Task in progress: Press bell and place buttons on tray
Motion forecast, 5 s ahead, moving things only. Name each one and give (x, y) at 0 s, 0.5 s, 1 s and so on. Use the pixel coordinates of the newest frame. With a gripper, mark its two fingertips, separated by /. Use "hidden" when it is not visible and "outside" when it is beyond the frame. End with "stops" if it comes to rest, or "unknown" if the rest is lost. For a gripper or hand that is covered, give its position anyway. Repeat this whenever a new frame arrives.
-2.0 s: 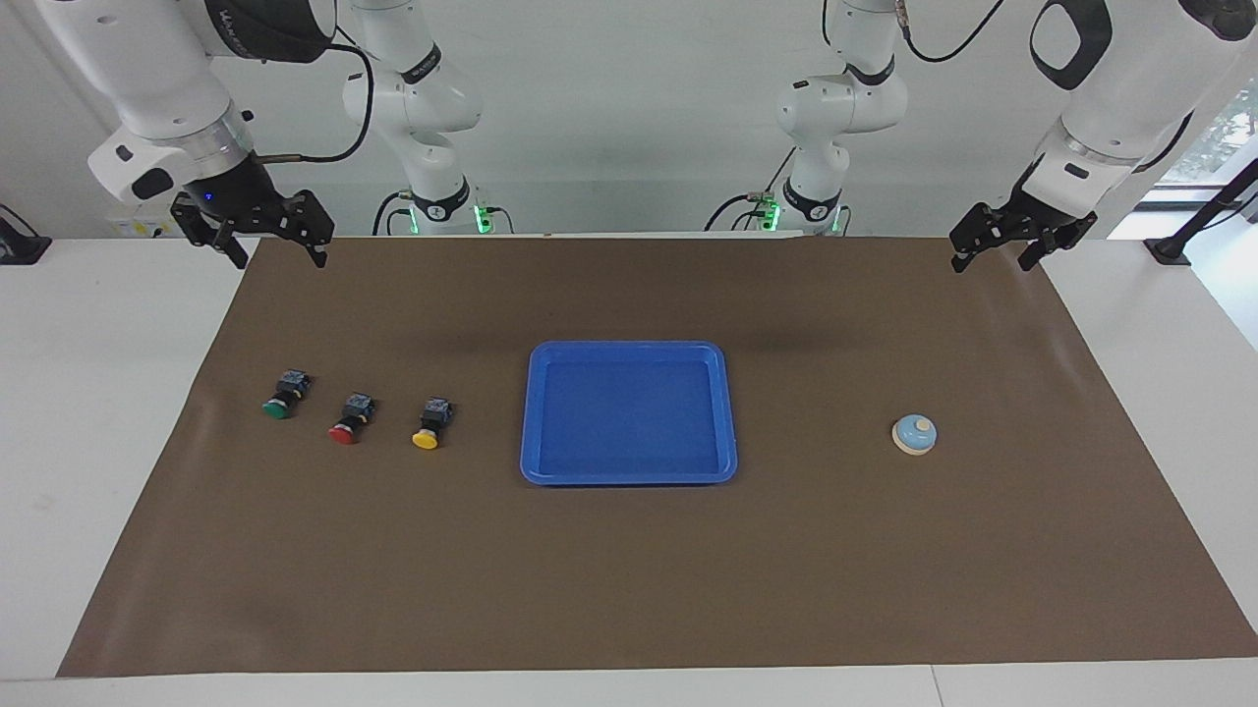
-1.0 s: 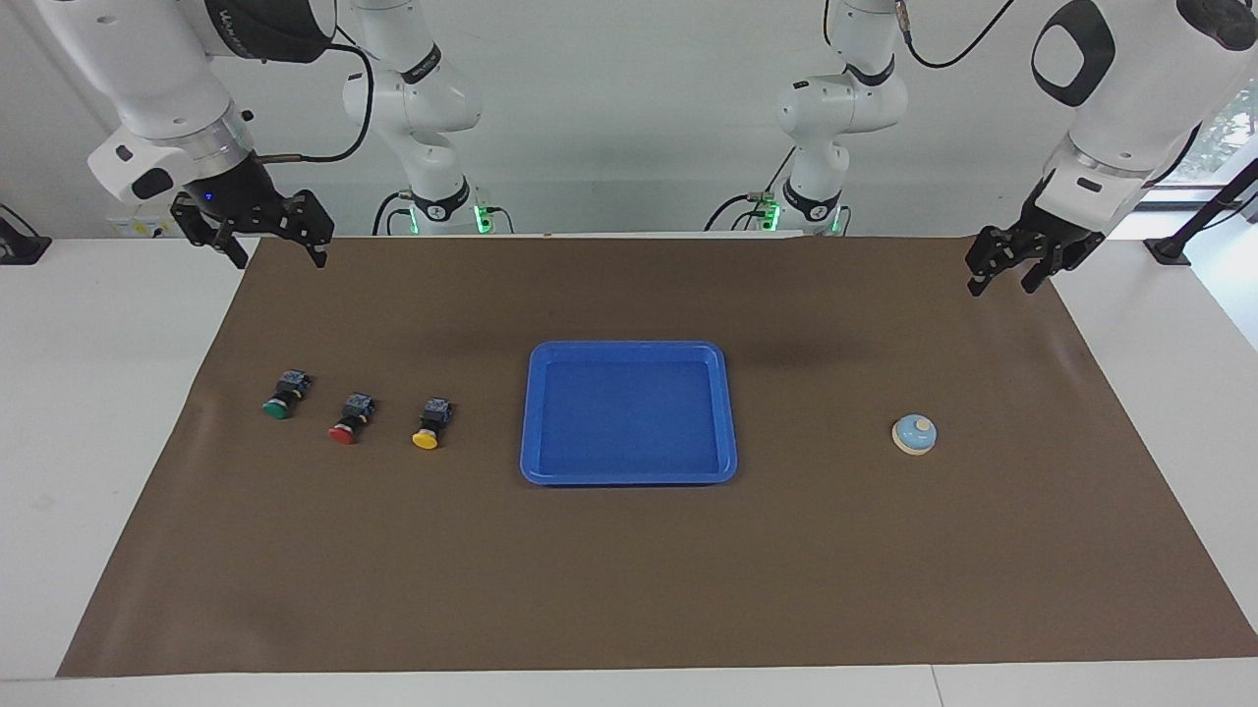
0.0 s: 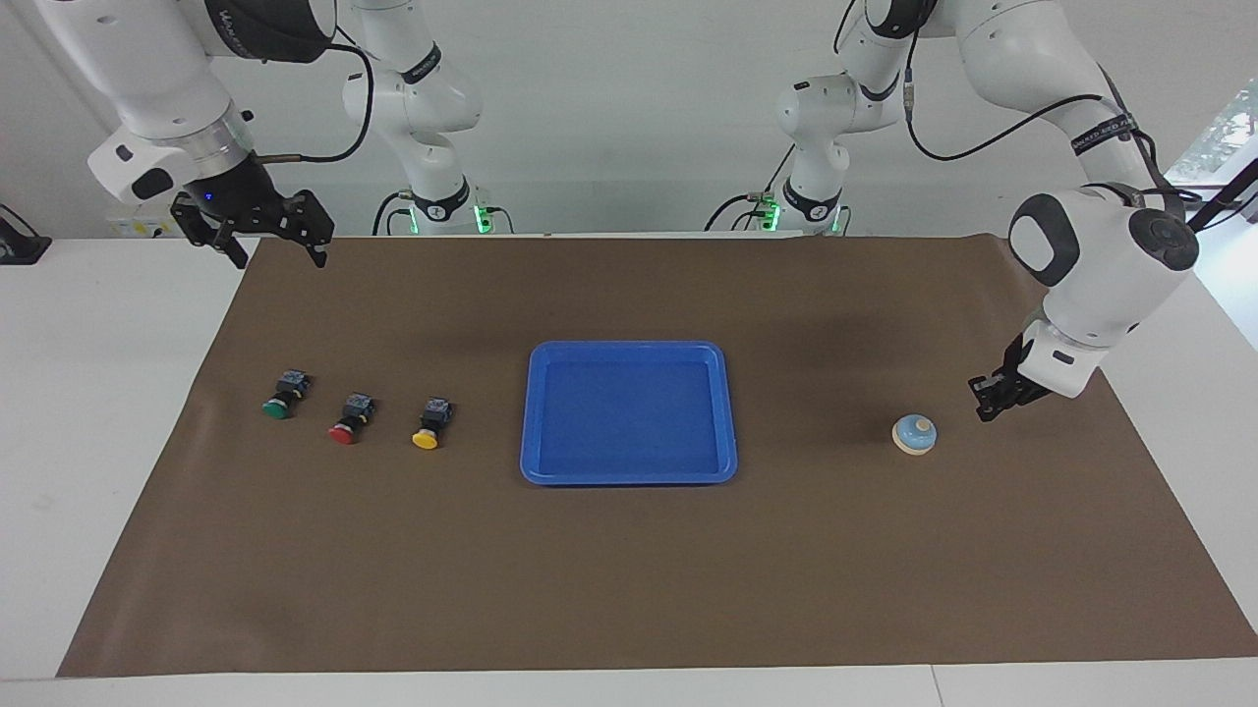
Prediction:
robot's left gripper: (994, 413)/(994, 413) (972, 421)/(972, 421) (944, 428)/(944, 428) (941, 430)/(941, 430) (933, 432)/(933, 432) (949, 422)/(951, 422) (979, 327)/(1018, 319) (981, 275)/(1038, 264) stops
robot's right gripper: (245, 262)/(318, 261) (244, 261)/(318, 261) (244, 261)/(317, 261) (242, 261)/(316, 261) (242, 261)/(316, 261) (240, 260)/(313, 260) (244, 262)/(316, 261) (307, 313)/(373, 314) (372, 391)/(431, 395) (393, 413)/(447, 418) (400, 418)/(452, 425)

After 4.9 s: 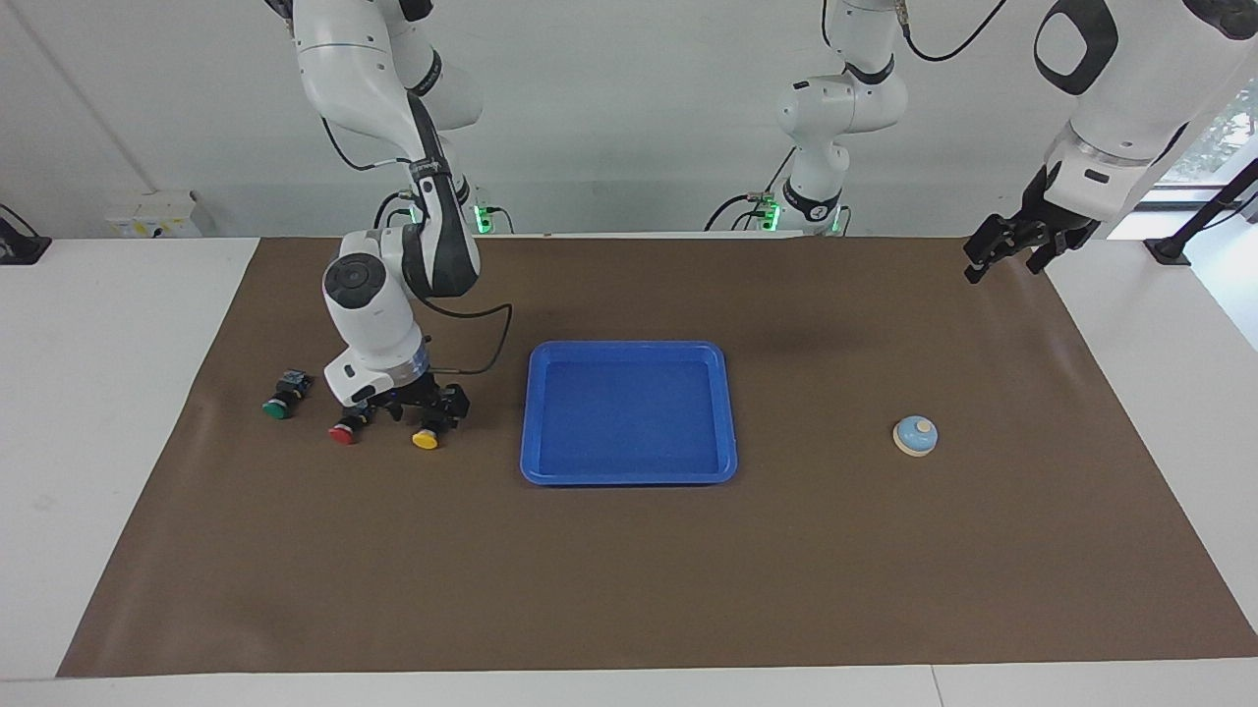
yellow push button: (430, 422) (430, 422) (432, 424) (473, 411) (549, 411) (572, 416) stops
robot's right gripper: (400, 418)/(452, 424) (413, 429)/(445, 433) (421, 432)/(444, 434) (485, 409)/(509, 413) (565, 414)/(589, 415) (559, 423)/(583, 425) (516, 410)/(570, 419) (383, 385)/(439, 396) (312, 397)/(364, 406) (327, 404)/(376, 412) (346, 415)/(369, 418)

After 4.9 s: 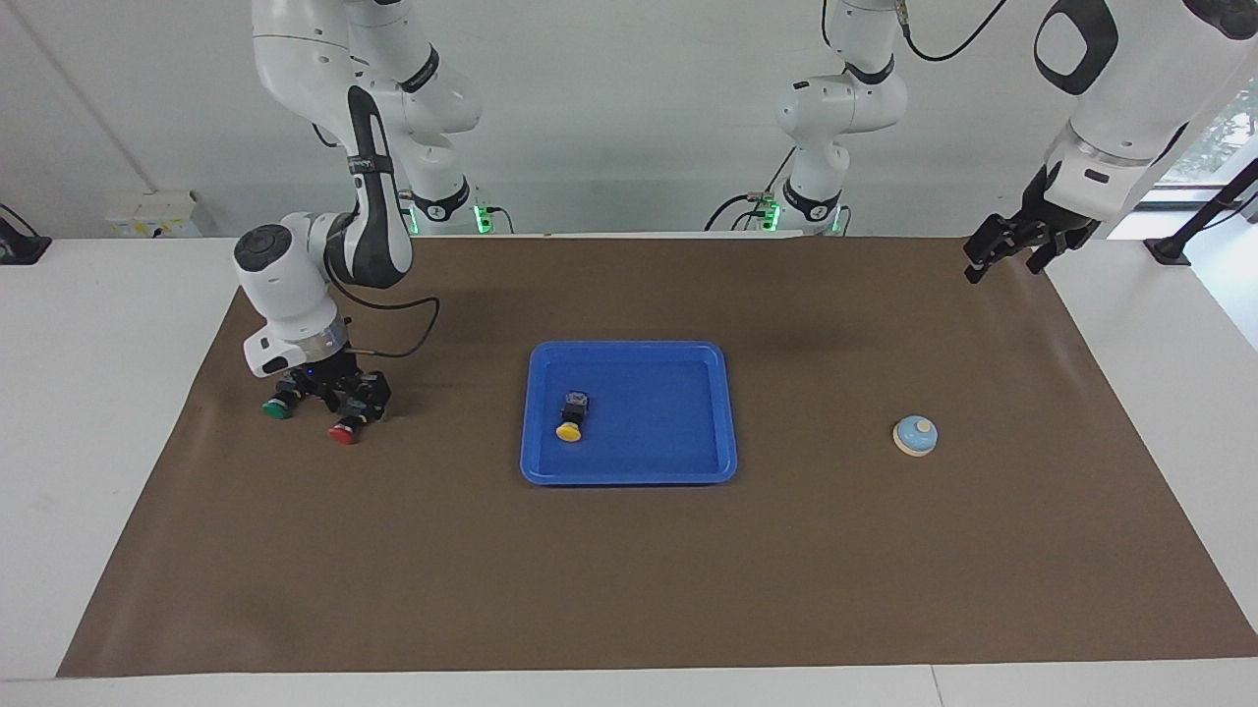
red push button: (352, 418) (352, 420) (395, 417) (558, 401) (603, 412) (617, 420) stops
robot's right gripper: (341, 412)/(373, 418) (347, 417)/(369, 420) (428, 404)/(451, 408) (556, 393)/(581, 395) (609, 414)/(632, 415) (601, 413)/(637, 416) (560, 391)/(616, 401) (422, 373)/(481, 389) (291, 382)/(348, 398) (237, 379)/(288, 392) (256, 378)/(305, 389)

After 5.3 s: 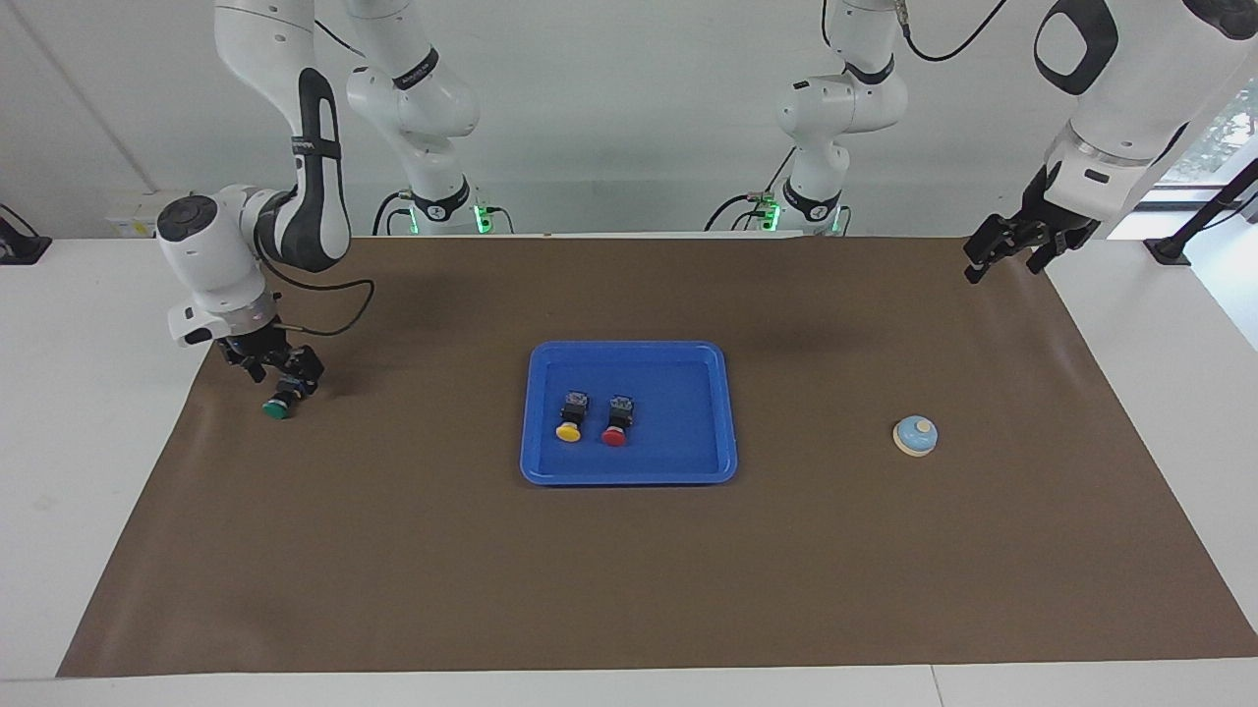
green push button: (285, 395) (285, 395) (292, 398) (382, 404) (535, 378) (639, 392) (659, 406) stops
robot's right gripper: (260, 380)/(309, 390) (276, 390)/(304, 396) (286, 394)/(308, 398) (381, 398)/(405, 402) (531, 372)/(555, 374) (630, 388)/(654, 388) (649, 405)/(672, 404) (648, 396)/(690, 397) (624, 386)/(678, 393) (515, 368)/(574, 380) (393, 363)/(457, 368)

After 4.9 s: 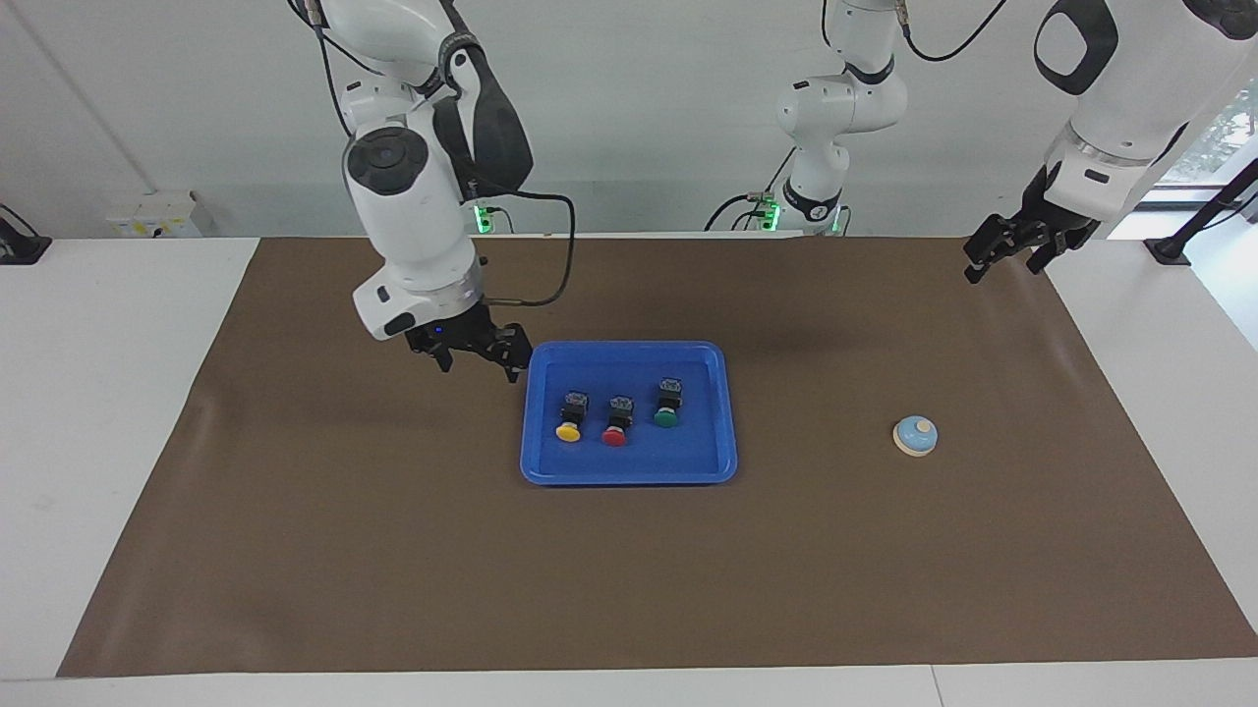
robot's left gripper: (978, 275)/(1036, 265) (978, 275)/(1036, 265) (978, 275)/(1036, 265) (978, 275)/(1036, 265) (978, 275)/(1036, 265) (978, 275)/(1036, 265) (977, 276)/(1035, 266) (983, 319)/(1040, 309) (982, 399)/(1008, 394) (974, 418)/(974, 418) (962, 421)/(963, 421)
robot's right gripper: (418, 367)/(481, 374) (336, 336)/(403, 333) (267, 248)/(339, 246) stops

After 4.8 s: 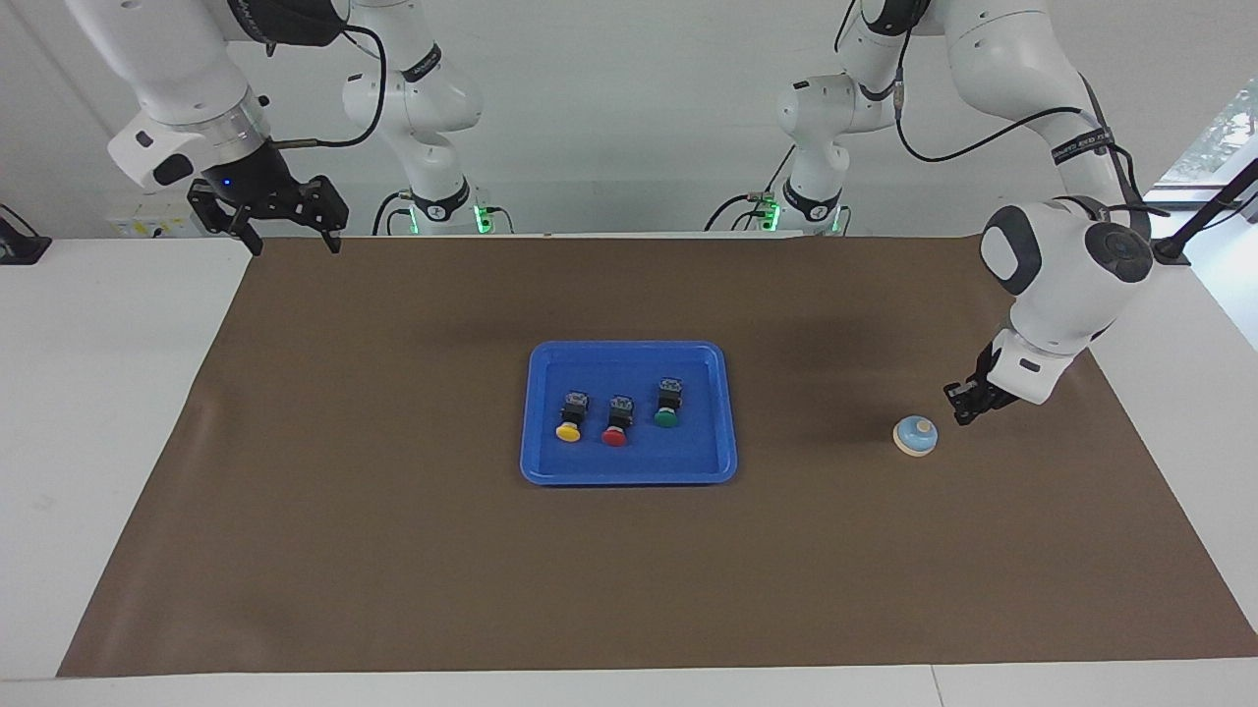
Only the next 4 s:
robot's left gripper: (969, 419)/(970, 419) (951, 426)/(951, 425) (940, 428)/(940, 428) (934, 432)/(934, 432) (960, 414)/(960, 414) (989, 304)/(1019, 299) (976, 259)/(1036, 248) stops

